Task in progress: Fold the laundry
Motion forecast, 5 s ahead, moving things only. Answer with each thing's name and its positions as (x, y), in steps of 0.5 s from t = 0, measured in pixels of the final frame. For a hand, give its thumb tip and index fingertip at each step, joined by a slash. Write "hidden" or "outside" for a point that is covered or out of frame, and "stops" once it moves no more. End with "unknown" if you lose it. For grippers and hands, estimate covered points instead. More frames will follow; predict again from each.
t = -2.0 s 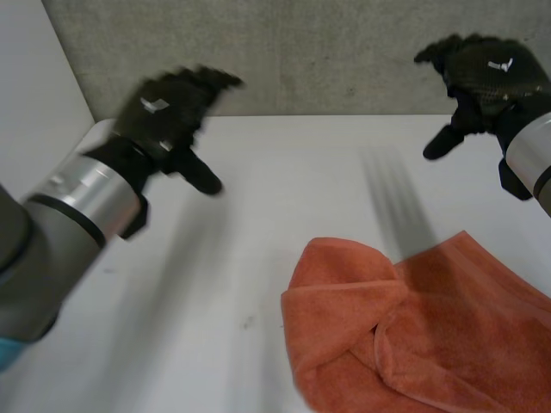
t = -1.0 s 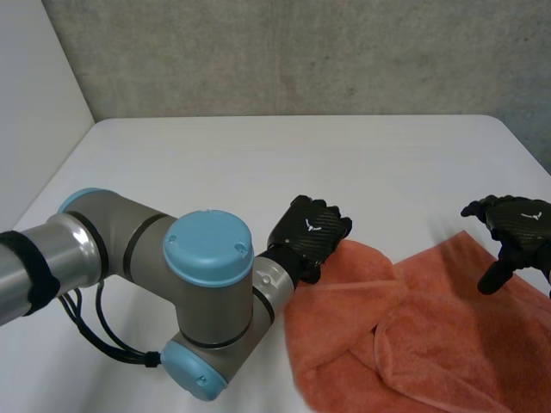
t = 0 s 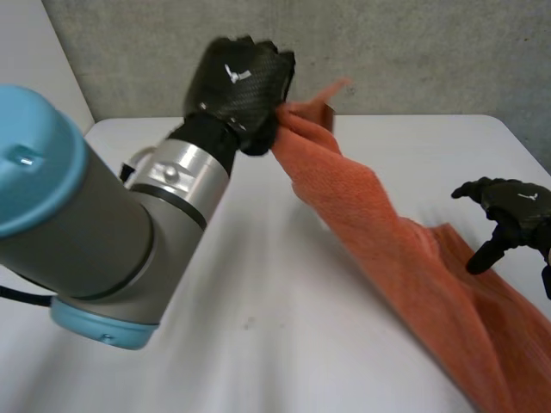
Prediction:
orange towel: (422, 271) (288, 241) (291, 229) (306, 256) (303, 260) (305, 260) (307, 261) (309, 262) (313, 104) (287, 205) (263, 264)
left robot hand: (271, 138)/(287, 96) (210, 50)/(221, 16) (182, 89)/(190, 59) (186, 341)/(199, 305) (257, 261)/(277, 187) (257, 342)/(288, 268) (246, 325)/(272, 263) (236, 309)/(256, 258) (181, 79)/(190, 64) (181, 250)/(196, 213) (194, 310)/(214, 235)
right robot hand: (472, 268)/(454, 195) (370, 306)/(337, 239) (336, 259)/(325, 224) (366, 245)/(350, 219) (365, 256)/(344, 226) (370, 256)/(351, 227) (375, 278)/(352, 247) (379, 299)/(353, 266) (415, 80)/(400, 68) (378, 207)/(360, 187) (367, 262)/(346, 235)

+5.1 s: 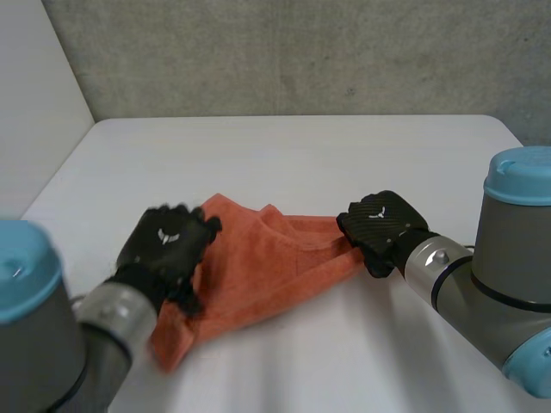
orange towel: (258, 269) (250, 278) (250, 278) (280, 290) (305, 268) (330, 245) (317, 220) (304, 172) (309, 109) (313, 47) (323, 198)
left robot hand: (196, 310)/(217, 227) (250, 237)/(276, 185) (222, 220)/(240, 188) (201, 262)/(223, 230) (193, 240)/(212, 204) (185, 218)/(201, 179) (184, 166)/(200, 123) (172, 121)/(186, 79) (150, 92)/(159, 55) (127, 64)/(131, 31) (155, 220)/(165, 182)
right robot hand: (368, 262)/(346, 236) (364, 274)/(341, 246) (370, 265)/(348, 237) (389, 274)/(361, 247) (394, 262)/(369, 220) (398, 251)/(377, 192) (403, 285)/(382, 222) (420, 257)/(401, 202) (445, 170)/(430, 124) (470, 82)/(459, 46) (415, 243)/(406, 218)

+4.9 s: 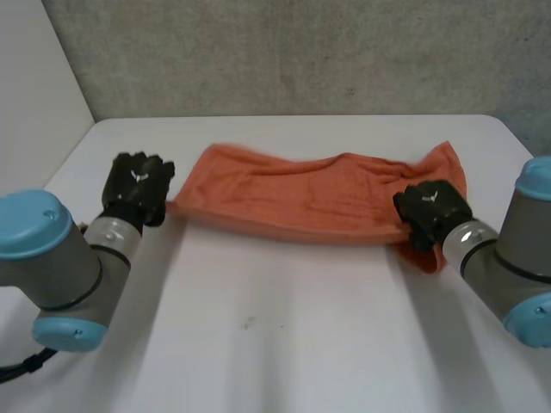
orange towel: (323, 198) (323, 198) (319, 193) (314, 250) (319, 217) (320, 222) (320, 223) (320, 224) (322, 225) (326, 227) (329, 228)
left robot hand: (159, 219)/(170, 181) (139, 220)/(146, 185) (121, 215)/(133, 182) (125, 243)/(151, 200) (164, 206)/(179, 139) (260, 305)/(281, 244) (271, 300)/(292, 248) (275, 302)/(298, 250) (262, 294)/(284, 243) (224, 271)/(242, 228) (201, 259)/(216, 222)
right robot hand: (413, 241)/(401, 215) (422, 253)/(426, 229) (478, 212)/(463, 187) (478, 247)/(450, 219) (462, 175)/(442, 138) (456, 211)/(435, 172) (454, 220)/(431, 182) (451, 227)/(429, 189) (454, 234)/(431, 196) (466, 237)/(442, 200) (474, 241)/(450, 205)

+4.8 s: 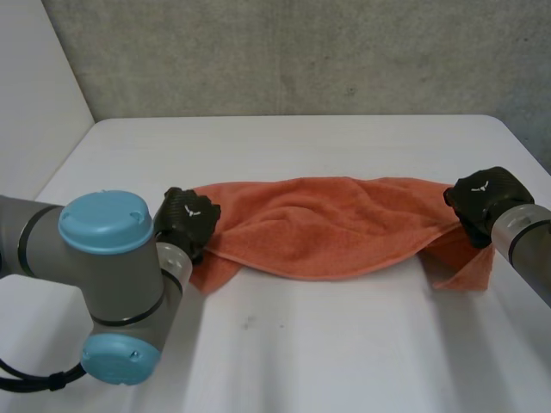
orange towel: (329, 228) (328, 229) (328, 230) (328, 232) (330, 237) (331, 241) (331, 241) (331, 241) (333, 239) (337, 238) (323, 158)
left robot hand: (201, 257)/(216, 219) (202, 263)/(216, 225) (204, 268)/(215, 230) (212, 284)/(223, 241) (231, 315)/(243, 261) (249, 340)/(262, 277) (254, 334)/(265, 276) (229, 315)/(237, 262) (211, 284)/(219, 240) (166, 244)/(178, 203) (123, 171)/(133, 134)
right robot hand: (474, 238)/(449, 203) (474, 244)/(450, 209) (475, 250)/(451, 215) (479, 252)/(455, 218) (488, 251)/(464, 217) (495, 252)/(470, 219) (492, 262)/(467, 227) (488, 266)/(464, 233) (491, 264)/(465, 230) (510, 257)/(481, 224) (512, 201)/(488, 162)

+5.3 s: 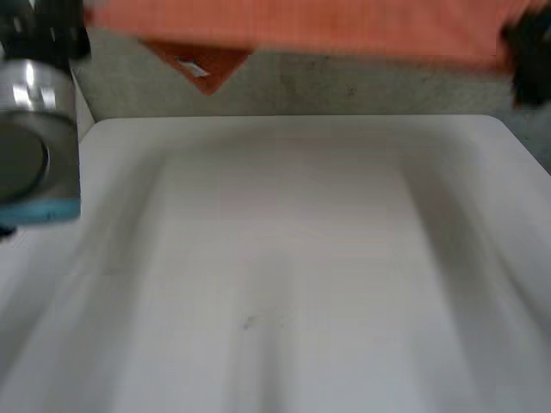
orange towel: (301, 26) (312, 214) (314, 216) (314, 185) (312, 105) (310, 25) (300, 168) (299, 216) (303, 226) (314, 238) (297, 87)
left robot hand: (84, 50)/(86, 15) (132, 222)/(139, 186) (129, 230)/(136, 192) (119, 198)/(126, 165) (88, 112)/(95, 90) (58, 26)/(63, 15) (108, 167)/(113, 138) (109, 235)/(118, 200) (100, 257)/(112, 220) (117, 222)/(132, 186) outside
right robot hand: (517, 93)/(504, 41) (457, 263)/(443, 231) (465, 277)/(460, 250) (477, 239)/(473, 217) (508, 144)/(503, 118) (538, 49)/(532, 20) (469, 199)/(457, 171) (475, 265)/(456, 236) (501, 281)/(477, 249) (508, 235)/(483, 201) outside

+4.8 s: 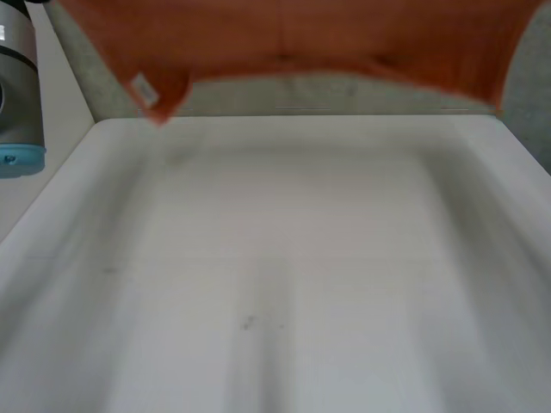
orange towel: (297, 34) (297, 167) (303, 236) (309, 250) (305, 245) (301, 239) (303, 239) (310, 240) (366, 245) (326, 247) (301, 249)
left robot hand: outside (116, 265)/(129, 227) (114, 256)/(130, 218) (118, 247)/(134, 202) (134, 244)/(145, 185) (149, 242)/(156, 168) (153, 248)/(159, 174) (152, 250)/(158, 176) (152, 253)/(158, 178) (152, 255)/(159, 180) (158, 256)/(167, 181)
right robot hand: outside (473, 250)/(451, 219) (483, 248)/(457, 219) (492, 249)/(463, 216) (490, 254)/(464, 211) (487, 260)/(465, 206) (487, 245)/(479, 225) (499, 249)/(493, 228) (546, 188)/(536, 159) (399, 217)/(372, 168) (351, 242)/(327, 175)

